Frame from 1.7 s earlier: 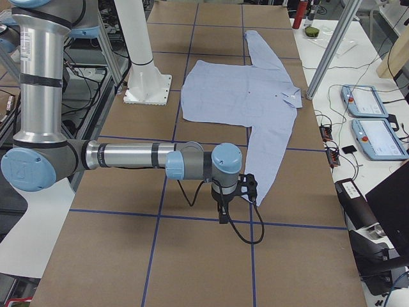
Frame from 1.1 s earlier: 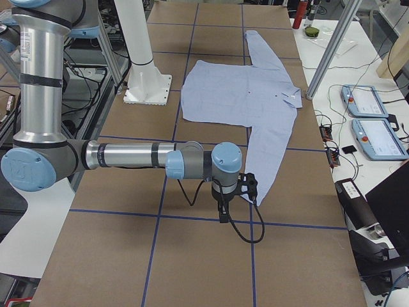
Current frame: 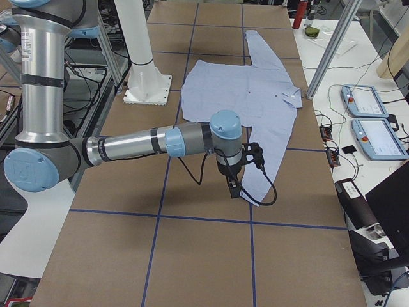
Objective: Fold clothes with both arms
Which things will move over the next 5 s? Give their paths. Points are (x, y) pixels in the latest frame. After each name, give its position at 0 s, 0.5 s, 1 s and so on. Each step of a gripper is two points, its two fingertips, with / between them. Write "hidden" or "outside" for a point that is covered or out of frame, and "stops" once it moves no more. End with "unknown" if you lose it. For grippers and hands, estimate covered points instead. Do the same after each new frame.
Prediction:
robot's right gripper: (229, 174)/(235, 195) (235, 167)/(239, 188) (242, 177)/(246, 198) (252, 181)/(254, 201) (252, 183)/(252, 201) (251, 185)/(251, 201) (249, 187)/(249, 202) (247, 188)/(247, 201) (247, 191)/(247, 199) (247, 194)/(247, 194) (256, 175)/(256, 175)

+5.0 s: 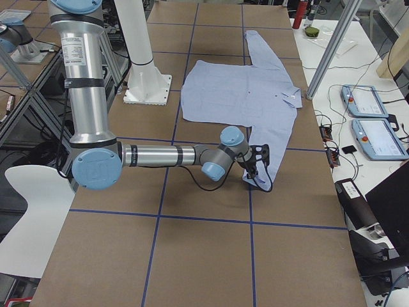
light blue long-sleeved shirt: (247, 104) (245, 99) (244, 95) (243, 93) stops
robot's left gripper: outside outside outside outside outside outside outside (254, 2)/(251, 7) (250, 18)/(249, 22) (249, 25)/(249, 28) (248, 30)/(249, 32)
robot's right gripper: (256, 174)/(256, 174) (278, 122)/(278, 122) (276, 80)/(276, 80) (266, 66)/(266, 66) (256, 65)/(256, 66) (259, 58)/(259, 64) (274, 66)/(275, 76) (275, 91)/(280, 105) (272, 114)/(280, 131) (271, 123)/(279, 140) (270, 124)/(279, 141)

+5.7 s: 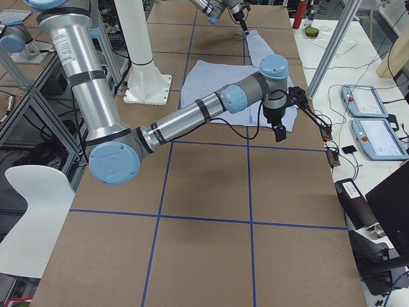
robot's left gripper: (247, 34)/(248, 36) (250, 34)/(250, 34) (260, 32)/(260, 32) (265, 51)/(264, 51) (261, 68)/(260, 68) (249, 82)/(247, 83) (246, 80)/(238, 84) (244, 68)/(236, 73) (236, 46)/(228, 52) (218, 42)/(214, 46) (207, 52)/(204, 57)
robot's right gripper: (270, 124)/(278, 141) (270, 123)/(278, 140) (269, 123)/(277, 140) (269, 124)/(277, 141) (268, 124)/(276, 141) (268, 125)/(276, 142) (269, 120)/(276, 137) (254, 97)/(255, 112) (226, 87)/(224, 100) (209, 87)/(206, 100) (207, 86)/(204, 99)

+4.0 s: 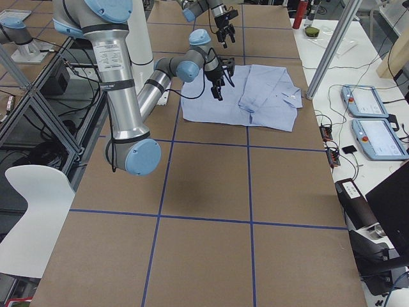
robot's left gripper: (234, 45)/(227, 50) (217, 43)/(213, 47) (207, 53)/(204, 58) (206, 58)/(204, 63) (204, 60)/(202, 65) (201, 62)/(198, 66) (200, 63)/(198, 67) (199, 65)/(199, 65) stops
robot's right gripper: (224, 87)/(222, 100) (208, 87)/(206, 100) (207, 86)/(204, 99) (206, 86)/(204, 99) (206, 86)/(204, 99) (207, 86)/(204, 99) (206, 86)/(204, 99) (204, 89)/(201, 101) (197, 98)/(194, 111) (191, 106)/(186, 119) (188, 110)/(184, 119)

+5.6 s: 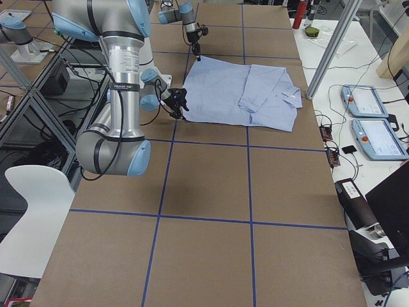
light blue long-sleeved shirt: (239, 95) (239, 95) (238, 95) (237, 94) (232, 89) (230, 86) (234, 88) (238, 91) (240, 92) stops
robot's left gripper: (200, 62)/(200, 62) (200, 61)/(200, 61) (200, 61)/(200, 61) (200, 61)/(200, 61) (197, 54)/(197, 54) (191, 28)/(191, 28) (213, 38)/(213, 38) (239, 46)/(239, 46) (251, 54)/(251, 54) (254, 60)/(254, 60) (256, 59)/(255, 61)
robot's right gripper: (188, 111)/(185, 119) (187, 114)/(185, 120) (187, 115)/(185, 120) (187, 112)/(187, 112) (188, 99)/(188, 99) (182, 81)/(182, 81) (199, 77)/(198, 77) (227, 88)/(227, 88) (250, 103)/(250, 104) (255, 114)/(255, 114) (258, 109)/(257, 112)

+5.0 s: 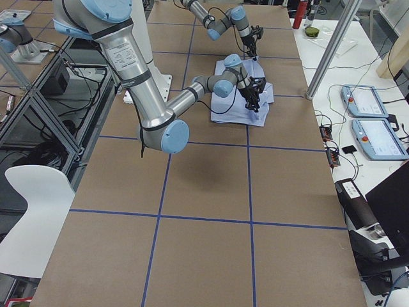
light blue long-sleeved shirt: (242, 93) (241, 94) (241, 94) (241, 94) (241, 94) (241, 94) (241, 94) (245, 90) (251, 85) (255, 84) (258, 84)
robot's left gripper: (256, 59)/(255, 61) (252, 49)/(248, 55) (236, 51)/(232, 56) (224, 58)/(220, 62) (221, 62)/(217, 65) (221, 63)/(218, 66) (220, 65)/(220, 65) (232, 57)/(232, 57) (261, 53)/(261, 54) (281, 57)/(281, 57) (283, 46)/(282, 49)
robot's right gripper: (258, 109)/(257, 112) (261, 98)/(258, 109) (261, 97)/(258, 110) (261, 97)/(259, 110) (261, 98)/(259, 110) (261, 98)/(259, 110) (261, 97)/(259, 110) (261, 97)/(259, 110) (261, 97)/(258, 110) (260, 95)/(258, 108) (258, 94)/(255, 106)

